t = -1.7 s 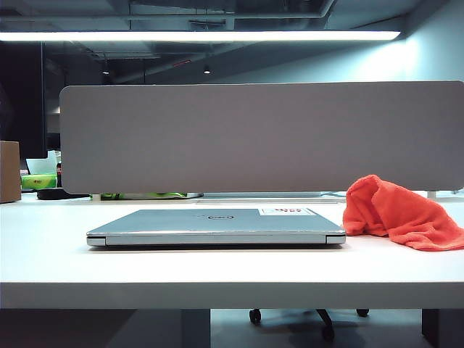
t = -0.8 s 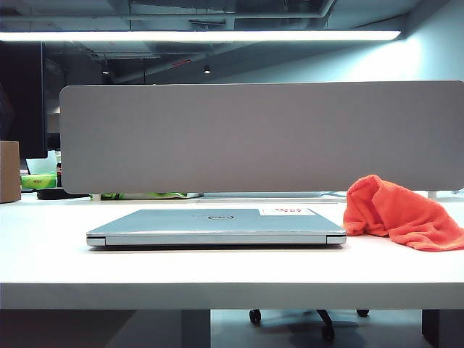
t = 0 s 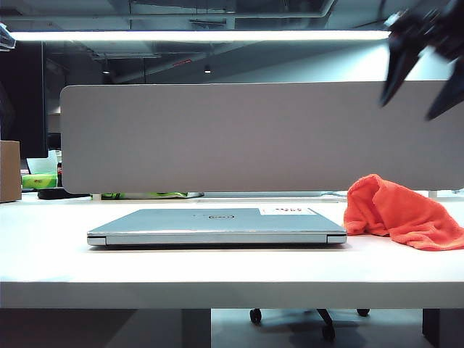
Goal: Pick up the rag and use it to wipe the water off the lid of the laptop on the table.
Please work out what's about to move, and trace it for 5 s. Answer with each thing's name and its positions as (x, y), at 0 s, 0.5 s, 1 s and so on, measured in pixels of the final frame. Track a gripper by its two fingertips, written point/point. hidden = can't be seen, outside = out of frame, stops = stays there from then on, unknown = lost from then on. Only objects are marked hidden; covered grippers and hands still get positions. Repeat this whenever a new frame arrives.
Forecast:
orange-red rag: (399, 216) (399, 216) (398, 214) (351, 175) (202, 133) (130, 144) (118, 152) (127, 183) (140, 197) (172, 199) (223, 199)
robot's right gripper: (379, 103)/(427, 116) (350, 163)/(398, 169) (391, 201)/(401, 201) (353, 130)/(355, 130) (201, 79)/(202, 79) (138, 138)/(139, 138) (131, 97)/(132, 97) (155, 175)/(156, 175) (175, 196)/(176, 196) (211, 206)/(212, 206) (255, 205)/(256, 204)

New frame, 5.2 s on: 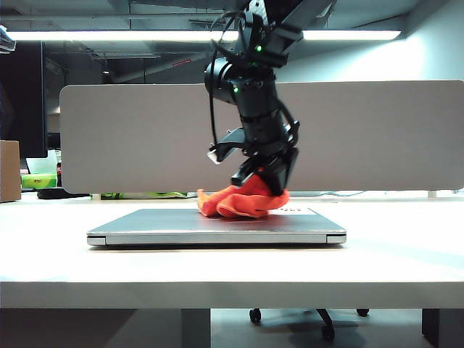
orange-red rag: (245, 199) (303, 194) (373, 205) (411, 215) stops
robot's left gripper: (10, 63)/(10, 63) (10, 63)/(10, 63) (10, 63)/(10, 63) (10, 63)/(10, 63) (10, 62)/(10, 62) outside outside outside outside outside outside
robot's right gripper: (280, 196)/(281, 195) (346, 179)/(346, 178) (397, 118)/(414, 87) (383, 53)/(385, 53) outside outside outside outside outside outside outside

